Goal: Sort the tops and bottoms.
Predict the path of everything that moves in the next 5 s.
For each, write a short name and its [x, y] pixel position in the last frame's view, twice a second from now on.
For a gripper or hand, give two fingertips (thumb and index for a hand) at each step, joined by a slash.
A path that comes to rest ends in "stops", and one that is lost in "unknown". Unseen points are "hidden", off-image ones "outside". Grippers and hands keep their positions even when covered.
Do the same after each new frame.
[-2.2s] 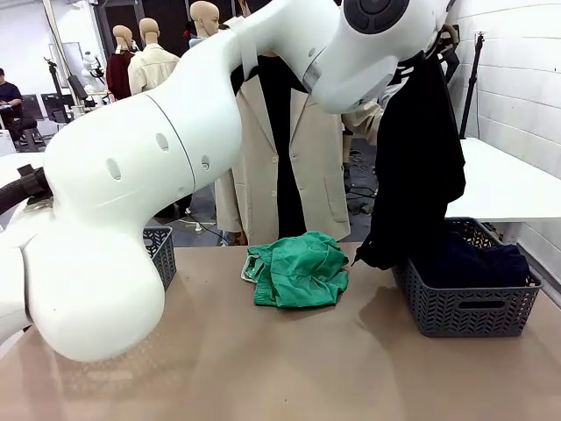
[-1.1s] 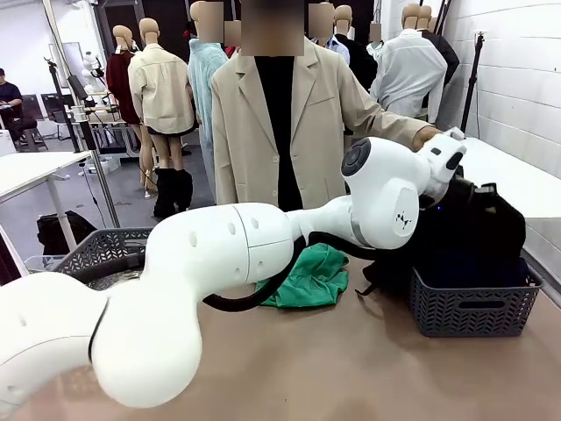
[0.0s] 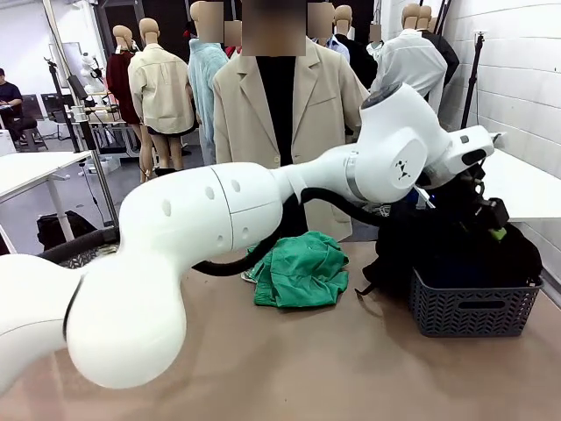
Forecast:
human hand on the right: outside outside outside outside [359, 238]/[364, 247] [347, 239]/[351, 248] stops
robot's left gripper: [513, 239]/[487, 231] [481, 196]/[444, 179] [472, 191]/[435, 172] [463, 186]/[432, 164] [346, 102]/[318, 75] [258, 99]/[217, 66] [220, 188]/[169, 157] [203, 168]/[152, 140] [96, 188]/[33, 181] [80, 201]/[19, 196] [81, 200]/[20, 194]
robot's right gripper: outside outside outside outside outside outside outside outside outside outside [503, 161]/[465, 166]

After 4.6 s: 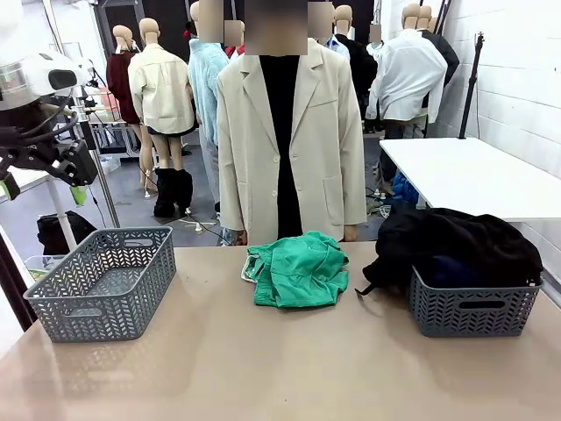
robot's right gripper: outside [474, 160]/[440, 164] [403, 185]/[379, 189] [384, 206]/[360, 209] [387, 202]/[362, 204] [357, 231]/[341, 238] [320, 250]/[307, 265] [314, 250]/[301, 268] [314, 257]/[300, 275] [310, 258]/[302, 268] [308, 259]/[308, 259]

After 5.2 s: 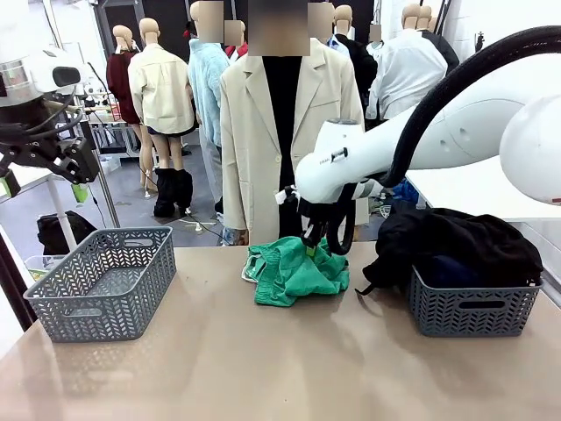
green shorts: [298, 268] [310, 225] [309, 197] [308, 169] [309, 154] [310, 157] [312, 158] [309, 158] [368, 130] [427, 102] [468, 114]
human hand on the left: [247, 243]/[244, 253] [248, 243]/[245, 253] [248, 243]/[245, 253] [248, 243]/[245, 253] [247, 243]/[244, 253] [241, 244]/[237, 253] [234, 246]/[230, 255] [232, 246]/[228, 255] [241, 244]/[237, 254] [250, 243]/[246, 253] [253, 243]/[250, 253]
human hand on the right: [349, 239]/[352, 248] [349, 239]/[352, 248] [350, 239]/[355, 247] [351, 239]/[358, 246] [384, 213]/[395, 217] [430, 161]/[444, 160] [427, 153]/[440, 151] [426, 154]/[437, 155] outside outside outside
robot's right gripper: [309, 254]/[309, 254] [309, 184]/[309, 184] [306, 94]/[306, 94] [300, 60]/[299, 61] [300, 63]/[299, 64] [300, 64]/[299, 64] [300, 64]/[299, 64] [300, 64]/[299, 64] [326, 53]/[325, 53] outside [468, 5]/[467, 5]

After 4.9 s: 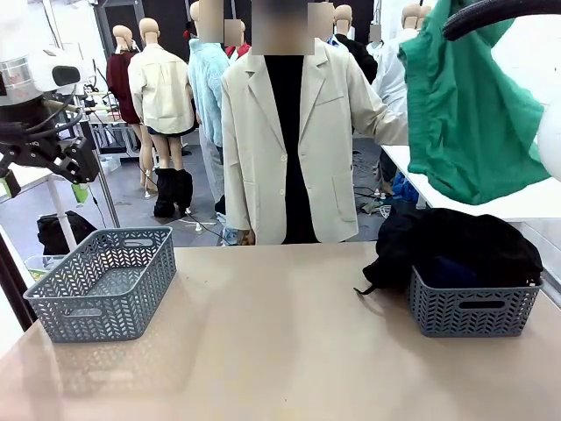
green shorts: [469, 110] [464, 131] [459, 152] [455, 166] [455, 166] [462, 168] [465, 175] [455, 198] [453, 217] stops
robot's right gripper: outside [474, 32]/[473, 32] [469, 67]/[468, 67] [464, 107]/[463, 107] [466, 105]/[465, 105] [481, 120]/[480, 120] [498, 132]/[497, 132] [451, 192]/[451, 192] [470, 261]/[468, 261] [471, 246]/[447, 245] [496, 202]/[457, 205]

